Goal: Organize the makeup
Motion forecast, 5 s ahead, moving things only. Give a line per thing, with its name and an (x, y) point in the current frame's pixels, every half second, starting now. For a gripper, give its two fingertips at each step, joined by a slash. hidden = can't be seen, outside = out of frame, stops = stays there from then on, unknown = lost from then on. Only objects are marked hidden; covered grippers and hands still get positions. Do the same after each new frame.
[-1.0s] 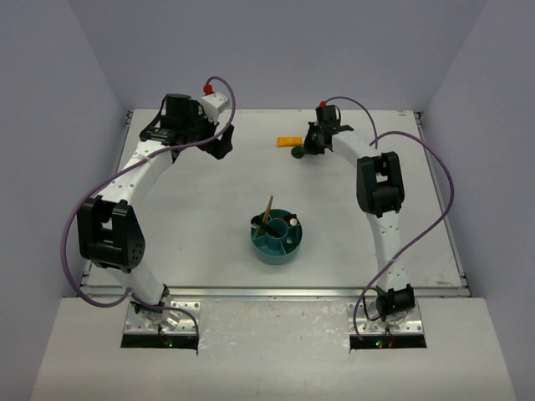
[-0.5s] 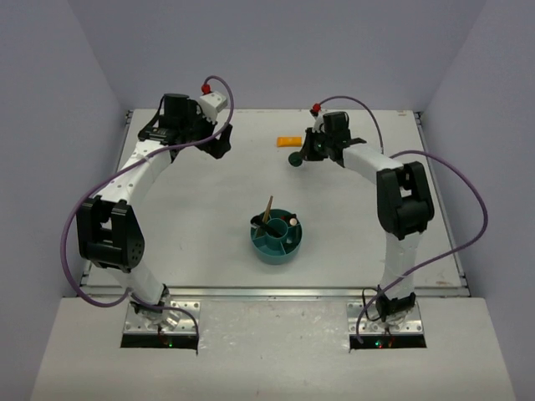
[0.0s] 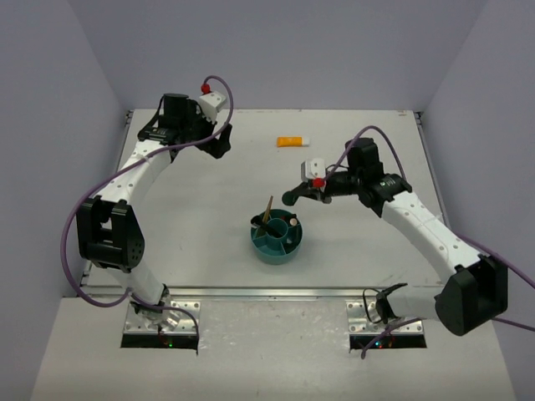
dark green round makeup puff: (289, 198) (290, 241) stops
orange tube with white cap: (293, 142) (293, 142) (293, 142) (293, 142) (293, 142) (293, 142) (293, 142) (292, 142) (291, 142) (283, 133) (263, 111)
robot's left gripper: (208, 130)/(229, 147) (209, 131)/(230, 147) (209, 131)/(230, 147) (209, 131)/(230, 147) (208, 132)/(229, 148) (204, 134)/(226, 150) (204, 140)/(225, 156) (203, 141)/(224, 157) (203, 143)/(224, 158) (202, 142)/(224, 158) (206, 123)/(228, 140)
robot's right gripper: (292, 193)/(292, 193) (287, 236)/(287, 236) (293, 240)/(292, 237) (286, 224)/(285, 198) (296, 97)/(316, 101) (298, 126)/(306, 142) (287, 123)/(304, 122) (294, 146)/(306, 129) (291, 151)/(304, 136) (299, 149)/(302, 145) (307, 130)/(313, 126)

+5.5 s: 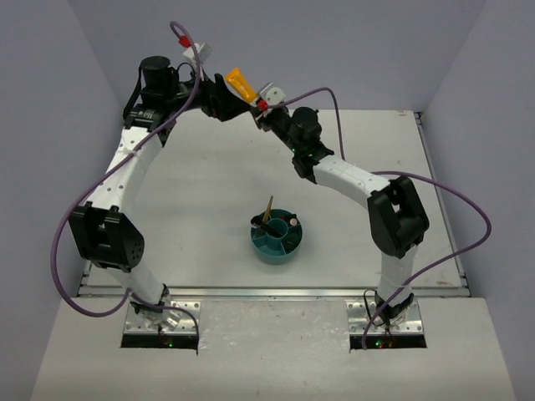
orange tube with white cap: (243, 89) (240, 92) (236, 98) (232, 110) (241, 148) (259, 191) (271, 206) (275, 236) (274, 243) (271, 244) (270, 244)
robot's left gripper: (234, 95)/(249, 107) (221, 91)/(239, 96) (222, 86)/(234, 89) (229, 89)/(229, 89) (233, 127)/(233, 127) (258, 184)/(258, 184) (273, 197)/(273, 197) (282, 235)/(282, 235) (277, 243)/(277, 243) (282, 227)/(274, 252) (294, 105)/(308, 146)
robot's right gripper: (250, 100)/(257, 94) (243, 103)/(250, 97) (238, 111)/(244, 105) (237, 115)/(244, 108) (301, 126)/(321, 111) (310, 153)/(333, 144) (317, 172)/(341, 164) (322, 189)/(346, 184) (330, 203)/(356, 200) (336, 211)/(362, 209) (334, 206)/(361, 205)

